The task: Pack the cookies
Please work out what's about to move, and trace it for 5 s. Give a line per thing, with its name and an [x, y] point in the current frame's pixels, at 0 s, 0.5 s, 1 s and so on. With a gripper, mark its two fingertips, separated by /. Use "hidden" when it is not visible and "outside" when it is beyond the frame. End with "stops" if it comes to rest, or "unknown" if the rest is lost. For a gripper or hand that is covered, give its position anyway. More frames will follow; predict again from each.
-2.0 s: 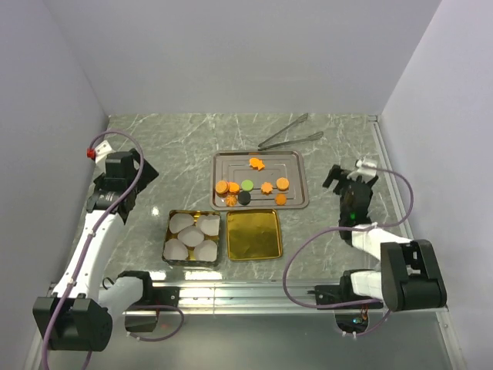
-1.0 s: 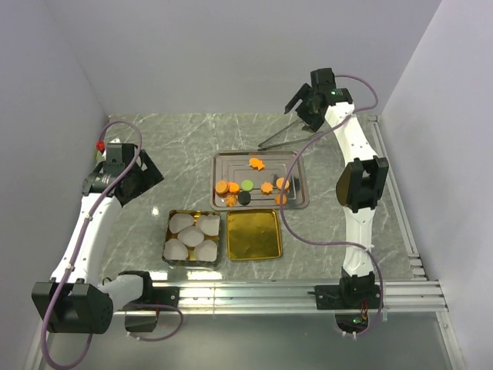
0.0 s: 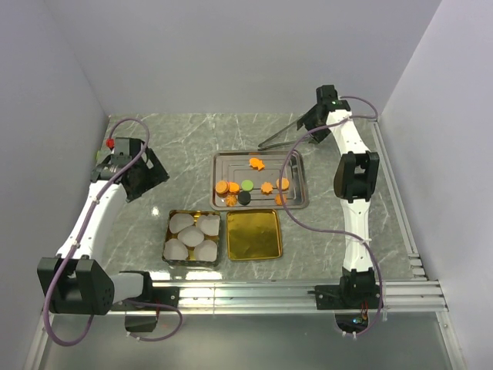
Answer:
metal tongs: [291, 134] [291, 134] [290, 132] [294, 136] [279, 128] [262, 137] [254, 127] [247, 125] [238, 130] [233, 134] [228, 142]
robot's left gripper: [141, 194]/[164, 179] [143, 194]/[167, 179] [146, 192]/[170, 178] [144, 171]/[169, 156] [164, 154]/[184, 142] [199, 152]/[208, 145] [232, 160]/[241, 159] [243, 152]/[252, 151] [244, 150]/[253, 149] [240, 152]/[251, 150] [240, 154]/[245, 153]
robot's right gripper: [299, 131]/[310, 142] [300, 138]/[308, 146] [302, 141]/[303, 142] [304, 144]/[304, 144] [290, 122]/[290, 122] [257, 135]/[257, 135] [247, 122]/[247, 122] [238, 122]/[238, 122] [229, 127]/[229, 127] stops

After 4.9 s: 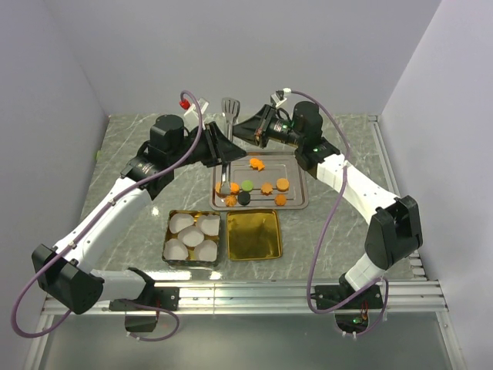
metal tongs: [228, 142] [228, 142] [228, 140] [224, 148] [238, 168] [248, 173] [251, 180] [251, 178] [245, 169] [215, 186] [190, 219]
robot's left gripper: [240, 154]/[246, 152] [239, 155]/[245, 153] [238, 151]/[242, 150] [226, 156]/[235, 154] [233, 177]/[245, 177] [241, 178]/[255, 178] [241, 186]/[256, 187] [247, 185]/[257, 185] [242, 182]/[252, 182] [214, 183]/[225, 181] [181, 231]/[194, 227]
robot's right gripper: [228, 130]/[228, 130] [228, 130]/[231, 137] [252, 134]/[257, 142] [277, 161]/[284, 168] [290, 184]/[299, 190] [299, 190]/[309, 196] [305, 195]/[315, 201] [306, 196]/[316, 201] [306, 192]/[316, 198] [305, 187]/[314, 193] [298, 188]/[307, 194]

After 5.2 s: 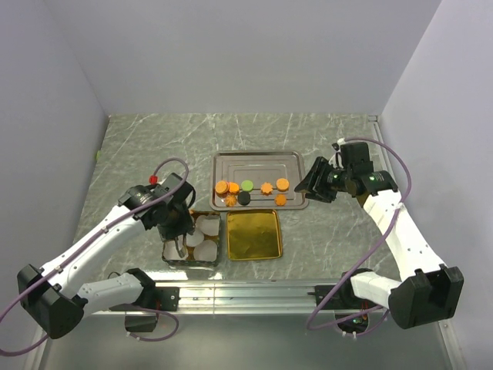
metal tongs: [181, 234] [181, 227] [197, 205] [213, 186] [214, 187] [214, 193] [216, 194] [215, 186] [205, 189] [194, 216] [196, 234]
round orange cookie: [222, 187] [222, 187] [222, 187] [222, 187] [222, 187] [222, 187] [222, 187] [223, 176] [214, 175] [203, 200] [207, 218]
robot's left gripper: [178, 237]/[191, 232] [175, 239]/[191, 232] [187, 208]/[203, 202] [210, 200]/[226, 195] [209, 197]/[224, 193] [208, 206]/[223, 202] [211, 206]/[224, 202] [212, 206]/[222, 203] [208, 191]/[218, 188] [189, 242]/[199, 238] [195, 243]/[206, 239]

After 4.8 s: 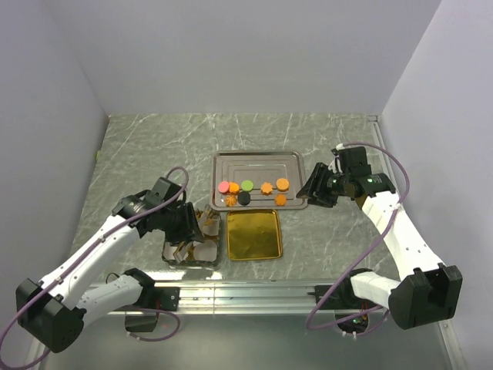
metal tongs: [195, 234] [199, 230] [208, 210] [218, 195] [219, 193] [217, 194] [218, 193] [209, 180] [209, 191] [220, 195] [222, 196]
round orange cookie: [205, 217] [210, 221] [211, 225] stops
robot's left gripper: [193, 244]/[204, 240] [195, 242]/[207, 237] [198, 215]/[212, 211] [213, 208]/[227, 205] [211, 209]/[226, 206] [212, 208]/[225, 205] [215, 205]/[225, 203] [211, 186]/[220, 184] [201, 209]/[213, 206] [218, 203]/[231, 201] [218, 204]/[232, 202]

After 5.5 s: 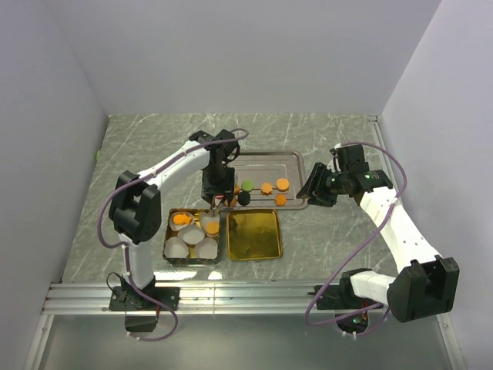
metal tongs: [223, 197] [230, 196] [245, 194] [245, 195] [249, 199] [248, 199] [245, 196] [233, 178] [198, 214] [182, 244] [178, 249]
round green cookie: [247, 185] [247, 185] hidden [256, 187] hidden hidden hidden [243, 158] [209, 189] [192, 220] [190, 231]
robot's left gripper: [215, 206]/[229, 206] [224, 205]/[238, 205] [238, 207]/[252, 207] [233, 205]/[246, 206] [239, 212]/[252, 215] [236, 211]/[250, 214] [238, 211]/[248, 212] [230, 191]/[239, 191] [196, 225]/[206, 225] [177, 259]/[189, 257] [175, 264]/[188, 261]
robot's right gripper: [298, 196]/[308, 201] [298, 197]/[308, 202] [298, 197]/[308, 202] [299, 198]/[308, 203] [299, 199]/[309, 204] [299, 200]/[309, 205] [299, 200]/[309, 205] [299, 196]/[309, 202] [298, 199]/[308, 204] [296, 201]/[305, 207] [296, 207]/[306, 212]

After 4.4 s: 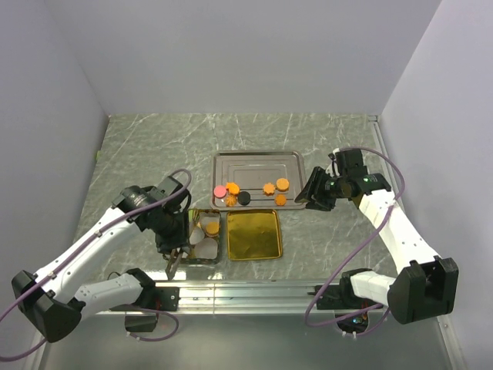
metal tongs: [183, 243] [179, 248] [181, 238] [198, 218] [231, 201] [251, 193] [256, 196] [257, 199] [254, 194] [228, 197] [196, 227]
round green cookie: [193, 217] [191, 228] [193, 240] stops
orange flower-shaped cookie: [269, 188] [269, 188] [269, 188] [269, 188] [269, 188] [269, 188] [269, 188] [268, 187] [265, 183] [239, 179] [206, 206]
robot's left gripper: [179, 254]/[190, 252] [175, 264]/[188, 261] [177, 255]/[191, 252] [194, 226]/[207, 224] [226, 214]/[239, 214] [245, 208]/[258, 208] [249, 210]/[262, 212] [250, 210]/[261, 212] [249, 205]/[258, 207] [226, 204]/[236, 204] [182, 251]/[194, 248]
robot's right gripper: [296, 200]/[305, 206] [296, 207]/[306, 213] [296, 206]/[305, 212] [297, 206]/[306, 212] [299, 205]/[309, 210] [303, 204]/[313, 209] [304, 204]/[315, 209] [305, 204]/[315, 209] [303, 203]/[314, 209] [301, 204]/[311, 209] [295, 202]/[305, 208]

